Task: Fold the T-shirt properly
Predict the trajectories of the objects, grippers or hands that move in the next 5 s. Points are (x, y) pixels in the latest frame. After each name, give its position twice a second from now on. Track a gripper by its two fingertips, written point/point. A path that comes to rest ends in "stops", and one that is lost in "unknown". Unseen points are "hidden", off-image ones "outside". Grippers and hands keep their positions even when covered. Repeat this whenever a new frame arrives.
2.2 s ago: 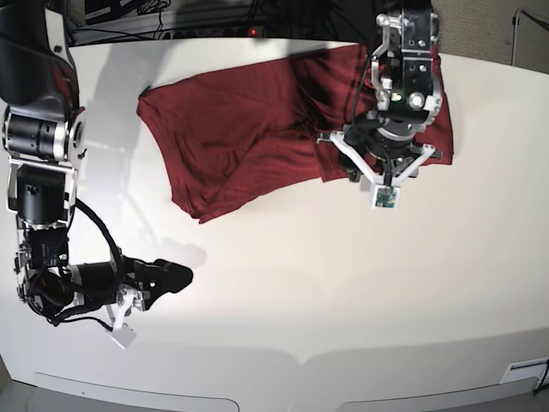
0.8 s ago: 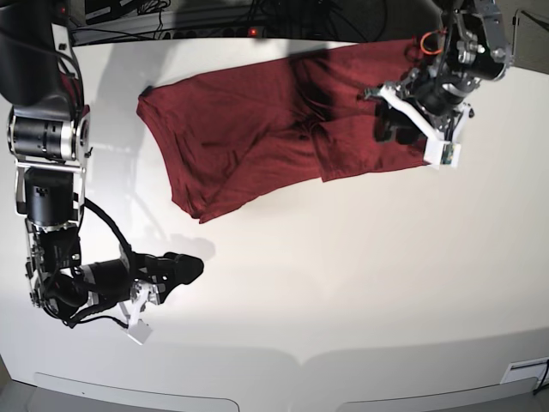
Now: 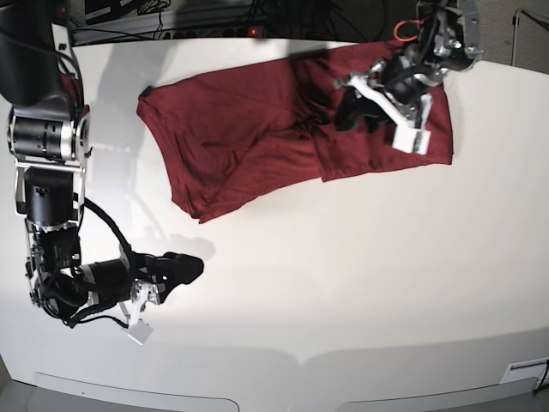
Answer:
dark red T-shirt: (296, 123) (296, 123) (296, 123) (296, 123) (299, 122) (302, 121) (304, 122) (314, 122) (343, 120) (368, 117) (375, 110)
left gripper: (203, 264)/(201, 270) (198, 264)/(196, 271) (152, 222)/(149, 229) (169, 181)/(166, 188) (207, 162)/(204, 170) (224, 159)/(221, 166) (215, 164)/(212, 172) (229, 176)/(227, 184) (315, 172)/(313, 180) (394, 162)/(392, 170) (420, 119)/(419, 127)
right gripper: (341, 128)/(370, 130) (314, 162)/(337, 166) (355, 200)/(379, 204) (443, 192)/(467, 193) (478, 168)/(501, 167) (482, 155)/(504, 153) (485, 153)/(507, 151) (482, 145)/(503, 144) (471, 120)/(491, 118) (464, 131)/(484, 129) (462, 146)/(482, 144)

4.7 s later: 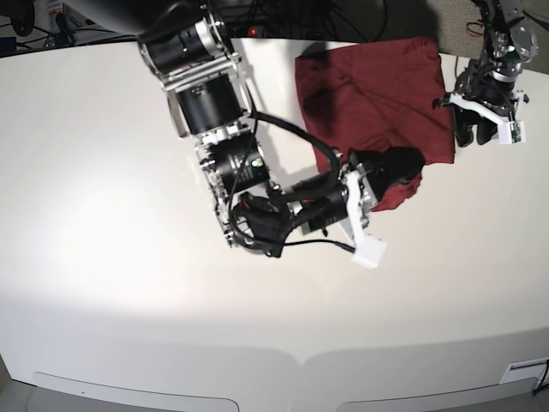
left gripper: (424, 156)/(421, 165) (423, 108)/(423, 116) (447, 120)/(446, 129) (464, 131)/(462, 139) (470, 119)/(468, 127) (460, 116)/(458, 123) (383, 148)/(380, 156) (310, 179)/(306, 188) (299, 187)/(297, 195) stops
right gripper: (462, 145)/(482, 142) (459, 147)/(478, 145) (444, 147)/(461, 148) (439, 140)/(456, 143) (466, 146)/(484, 147) (480, 147)/(499, 148) (444, 133)/(464, 135) (406, 119)/(427, 123) (354, 111)/(378, 120) (343, 106)/(369, 112) (382, 102)/(396, 106)

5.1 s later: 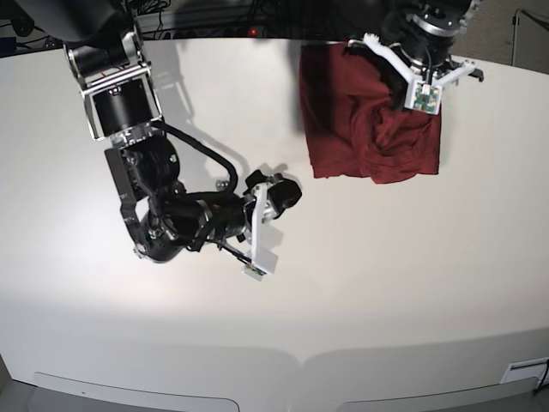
dark red T-shirt: (372, 111) (372, 111) (372, 111) (372, 111) (372, 111) (382, 108) (394, 102) (398, 100) (401, 115) (386, 148) (401, 160)
left gripper: (301, 188)/(298, 197) (302, 188)/(299, 197) (302, 186)/(299, 195) (302, 177)/(299, 186) (302, 173)/(300, 181) (303, 173)/(300, 181) (306, 172)/(303, 181) (337, 141)/(334, 150) (351, 121)/(348, 129) (329, 131)/(326, 139) (325, 112)/(323, 121)
right gripper: (393, 102)/(403, 105) (409, 94)/(420, 96) (417, 88)/(428, 90) (391, 92)/(405, 95) (388, 98)/(399, 100) (416, 93)/(423, 94) (438, 82)/(445, 83) (442, 82)/(448, 82) (439, 113)/(446, 113) (425, 179)/(432, 179) (462, 196)/(469, 196)

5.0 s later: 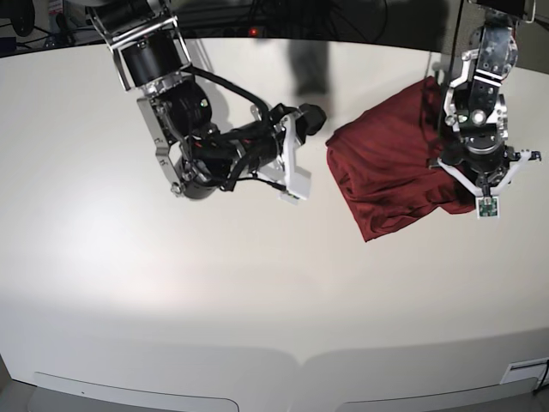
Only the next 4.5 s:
left gripper: (325, 112)/(323, 121) (330, 117)/(328, 124) (331, 121)/(329, 128) (332, 125)/(330, 132) (289, 145)/(286, 153) (192, 142)/(189, 151) (130, 61)/(127, 70) outside outside outside
right gripper: (462, 196)/(469, 196) (455, 200)/(463, 200) (467, 198)/(478, 199) (480, 196)/(494, 199) (484, 183)/(501, 186) (473, 140)/(490, 142) (462, 104)/(479, 103) outside outside outside

